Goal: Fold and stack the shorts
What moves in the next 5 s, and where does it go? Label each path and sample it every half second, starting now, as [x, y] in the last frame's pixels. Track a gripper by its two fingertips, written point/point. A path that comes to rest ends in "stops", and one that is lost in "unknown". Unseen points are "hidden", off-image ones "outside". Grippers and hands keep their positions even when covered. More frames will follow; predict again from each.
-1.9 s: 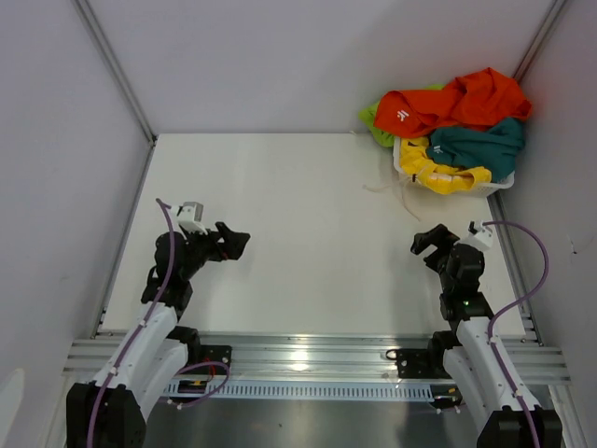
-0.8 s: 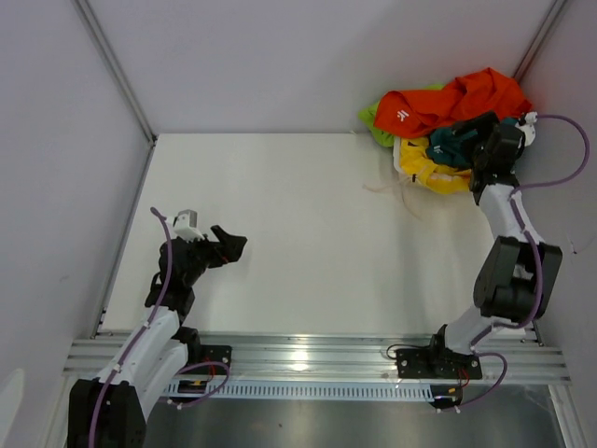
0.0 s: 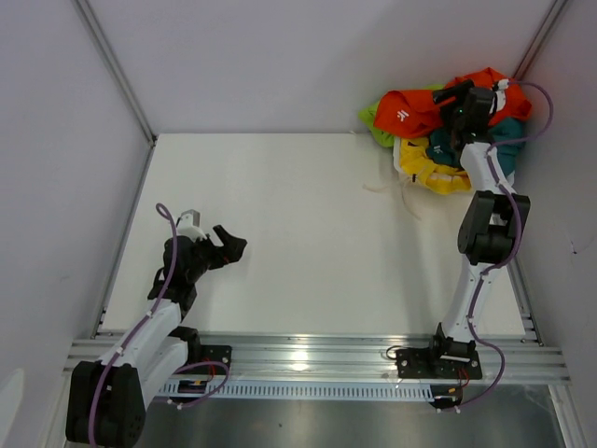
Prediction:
orange shorts: [454, 104] [454, 104] [454, 104] [388, 161] [319, 219] [272, 263] [273, 266] [273, 268] [273, 268] [293, 256] [295, 252]
robot's left gripper: [220, 247]/[244, 241] [221, 248]/[244, 241] [221, 247]/[244, 240] [220, 246]/[244, 240] [219, 245]/[243, 239] [210, 244]/[235, 237] [212, 246]/[237, 238] [209, 246]/[234, 238] [209, 246]/[233, 238] [222, 245]/[247, 241] [274, 250]/[302, 264]
robot's right gripper: [435, 94]/[444, 114] [432, 101]/[441, 121] [433, 116]/[433, 116] [428, 46]/[428, 46] [339, 49]/[339, 49] [320, 168]/[325, 168] [322, 204]/[344, 201] [291, 271]/[310, 257] [310, 256]/[310, 256] [391, 241]/[391, 241] [397, 234]/[397, 234]

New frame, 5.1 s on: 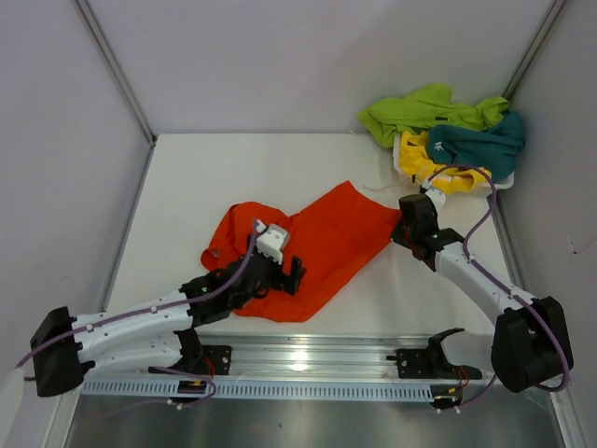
orange shorts: [295, 252] [297, 250] [298, 250] [306, 247] [299, 241] [296, 242] [296, 243] [296, 243] [296, 243] [297, 245] [299, 248]
robot's left gripper: [277, 252]/[305, 268] [301, 286]/[323, 311] [315, 299]/[315, 299] [325, 275]/[325, 275] [286, 261]/[303, 264] [279, 247]/[310, 257] [276, 293]/[307, 311] [276, 315]/[306, 326] [265, 306]/[289, 312] [286, 307]/[286, 307] [297, 305]/[297, 305]
robot's right gripper: [398, 232]/[398, 232] [397, 227]/[397, 227] [397, 226]/[397, 226] [397, 217]/[397, 217] [397, 222]/[397, 222] [398, 227]/[398, 227] [398, 228]/[398, 228] [397, 228]/[397, 228] stops

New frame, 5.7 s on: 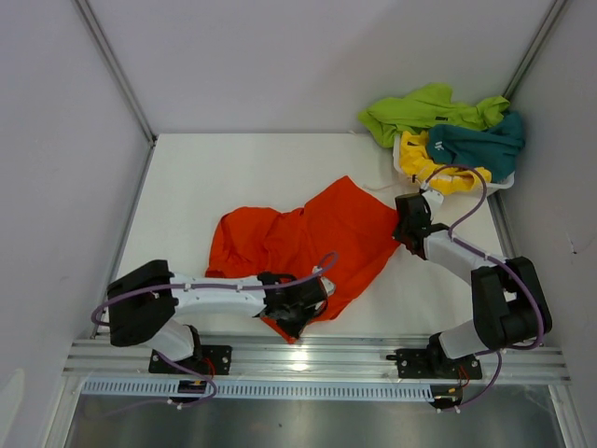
orange shorts: [302, 252] [314, 254] [359, 247] [395, 223] [341, 213] [265, 131] [298, 191] [318, 232] [334, 258] [344, 264] [344, 264]
robot's left gripper: [298, 335]/[298, 335] [308, 329]/[308, 329] [312, 302]/[312, 302] [283, 247]/[283, 247] [246, 184]/[246, 184] [221, 124]/[221, 124] [289, 264]/[289, 264] [325, 328]/[325, 328] [340, 340]/[352, 353] [306, 294]/[329, 308] [248, 286]/[278, 288]
robot's right gripper: [404, 233]/[404, 233] [417, 197]/[417, 197] [460, 135]/[460, 135] [522, 114]/[522, 114] [397, 84]/[397, 84] [368, 18]/[368, 18] [396, 165]/[396, 165] [432, 215]/[432, 215] [441, 221]/[441, 221] [441, 230]/[468, 252] [361, 246]/[389, 248]

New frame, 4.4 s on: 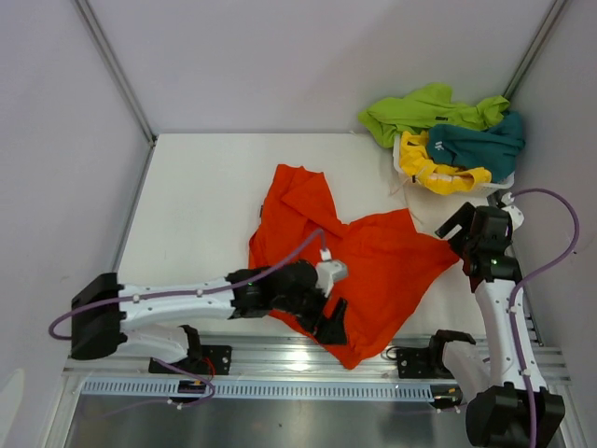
orange shorts: [344, 264] [344, 264] [344, 264] [344, 264] [344, 264] [344, 263] [341, 256] [339, 255] [332, 253] [325, 244] [318, 234]
robot's left gripper: [325, 321]/[346, 340] [256, 276]/[285, 280] [240, 295]/[267, 294] [248, 293]/[267, 292] [254, 291]/[270, 292] [262, 290]/[262, 290] [253, 288]/[253, 288] [249, 288]/[249, 288] [239, 280]/[239, 280] [234, 274]/[234, 274] [223, 255]/[223, 255]
robot's right gripper: [444, 228]/[469, 249] [382, 239]/[410, 246] [318, 226]/[344, 221] [292, 197]/[312, 187] [285, 206]/[300, 195] [297, 195]/[297, 195] [358, 178]/[358, 178] [352, 180]/[369, 181] [321, 221]/[338, 217] [327, 211]/[339, 210] [343, 188]/[351, 188]

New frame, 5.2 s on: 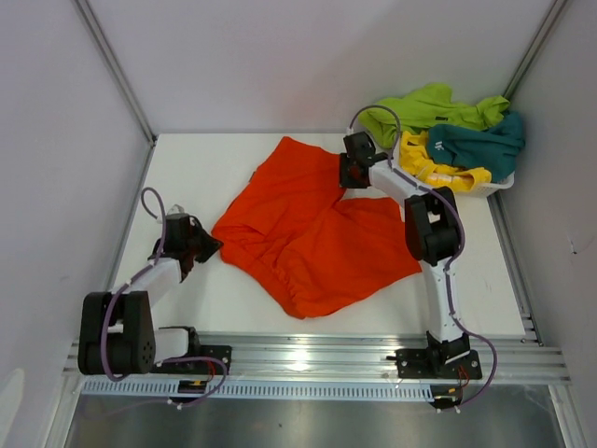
orange shorts: [316, 231] [309, 211] [309, 211] [309, 211] [309, 211] [308, 211] [308, 209] [308, 206] [307, 205] [307, 205] [304, 199]
robot's left gripper: [220, 243]/[220, 243] [208, 196]/[224, 180] [207, 217]/[229, 197] [229, 263]/[252, 245] [240, 290]/[262, 271] [246, 287]/[264, 265] [253, 288]/[270, 266] [249, 268]/[275, 258] [256, 276]/[287, 285] [250, 271]/[280, 280] [251, 263]/[277, 271]
robot's right gripper: [343, 186]/[352, 186] [352, 206]/[364, 206] [369, 228]/[385, 231] [402, 244]/[419, 258] [405, 259]/[419, 274] [410, 259]/[411, 260] [417, 249]/[417, 249] [418, 229]/[418, 229] stops

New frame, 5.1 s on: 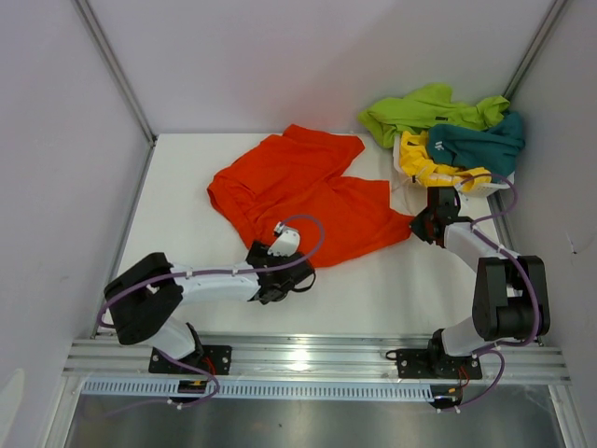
orange shorts: [304, 199] [307, 196] [316, 192] [316, 192] [314, 190] [311, 188] [308, 194] [305, 208] [307, 211] stops
robot's left gripper: [250, 262]/[277, 270] [258, 256]/[284, 265] [261, 257]/[289, 268] [273, 258]/[299, 270] [285, 249]/[302, 256] [273, 251]/[282, 255] [269, 254]/[272, 258] [277, 285]/[281, 294] [281, 289]/[293, 321] [284, 287]/[306, 311] [287, 299]/[290, 302]
robot's right gripper: [414, 228]/[414, 228] [420, 216]/[420, 216] [431, 190]/[431, 190] [431, 192]/[431, 192] [431, 192]/[431, 192] [430, 194]/[430, 194] [424, 203]/[424, 203] [426, 209]/[426, 209] [427, 209]/[427, 209] [430, 208]/[430, 208] [434, 204]/[434, 204]

